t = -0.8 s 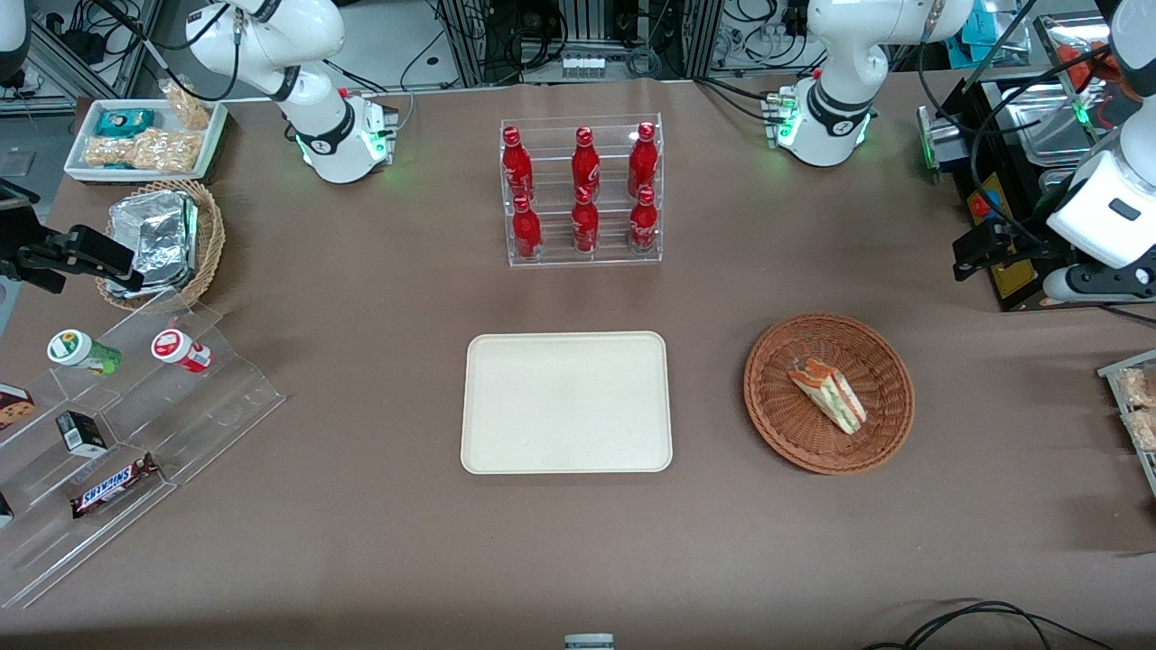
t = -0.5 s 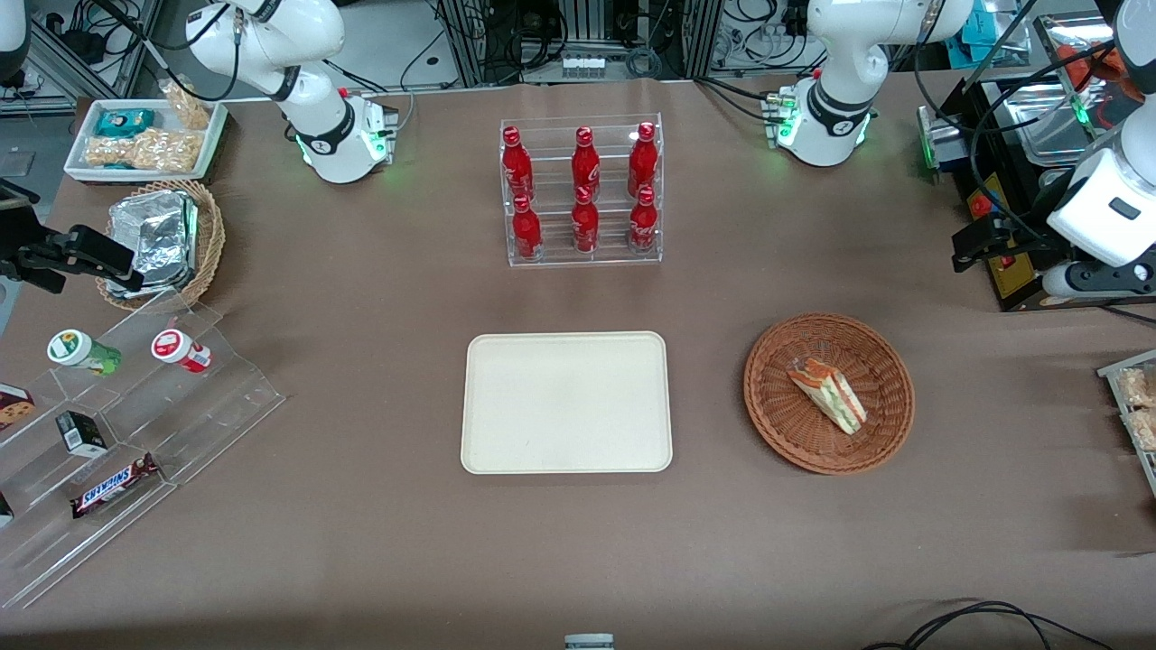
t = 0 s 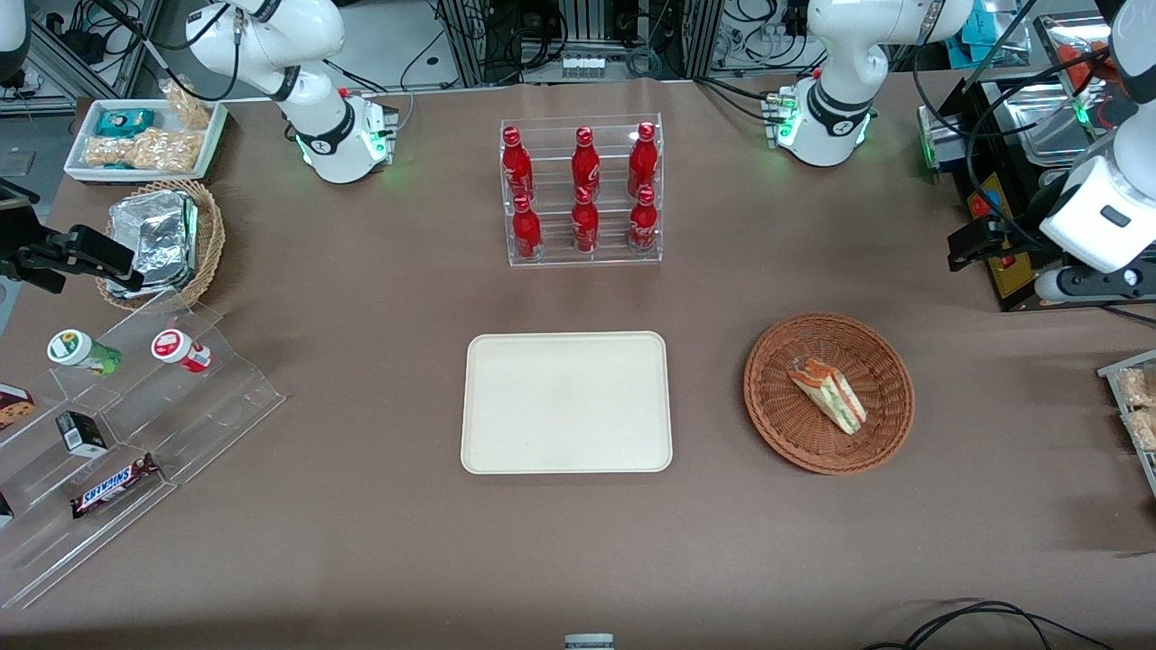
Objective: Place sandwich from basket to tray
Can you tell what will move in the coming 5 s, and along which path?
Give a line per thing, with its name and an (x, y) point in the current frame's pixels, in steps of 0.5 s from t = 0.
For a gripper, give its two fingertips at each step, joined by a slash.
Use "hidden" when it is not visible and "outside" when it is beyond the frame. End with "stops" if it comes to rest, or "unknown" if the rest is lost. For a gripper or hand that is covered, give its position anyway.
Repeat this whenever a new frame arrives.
wrapped triangular sandwich: (829, 395) (829, 395) (829, 395) (829, 391) (829, 388) (826, 388) (714, 406) (592, 397) (578, 401) (568, 403) (565, 403)
gripper: (954, 265)/(1028, 262) (893, 318)/(956, 316) (836, 360)/(886, 343) (824, 387)/(851, 349) (812, 396)/(831, 369) (827, 379)/(833, 372) (707, 382)/(714, 379) (586, 374)/(594, 373) (573, 383)/(580, 383) (558, 382)/(577, 381) (562, 356)/(617, 350)

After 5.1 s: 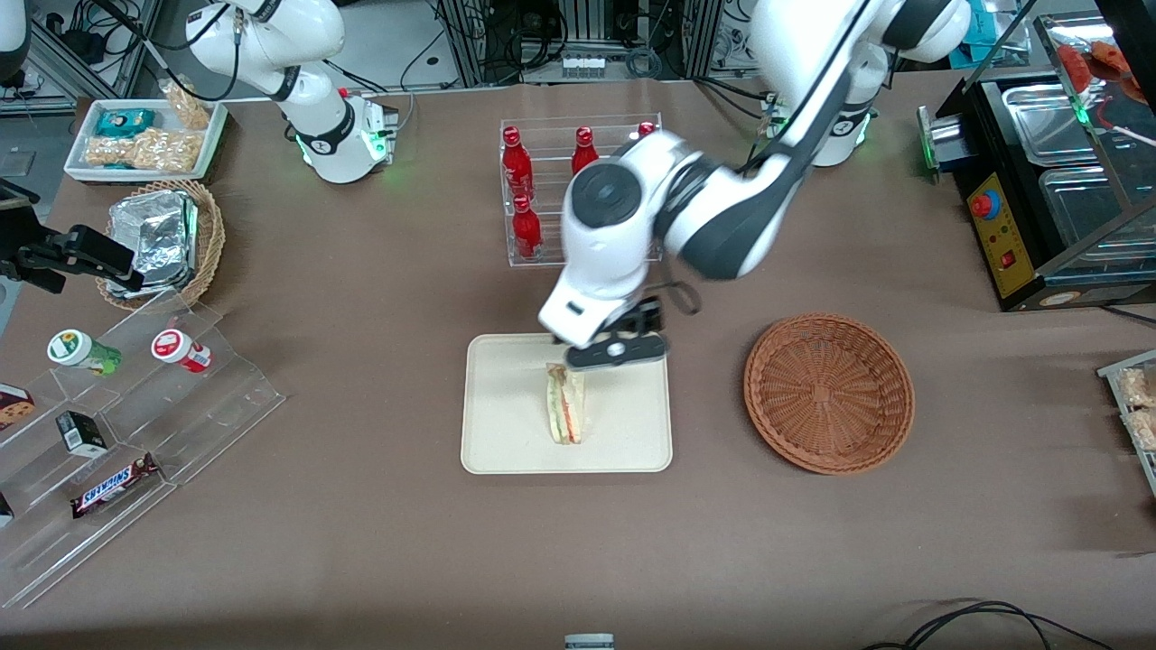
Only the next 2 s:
gripper: (579, 348)/(637, 340) (714, 343)/(772, 320) (824, 330)/(884, 308) (886, 283)/(955, 277) (949, 264)/(1023, 267)

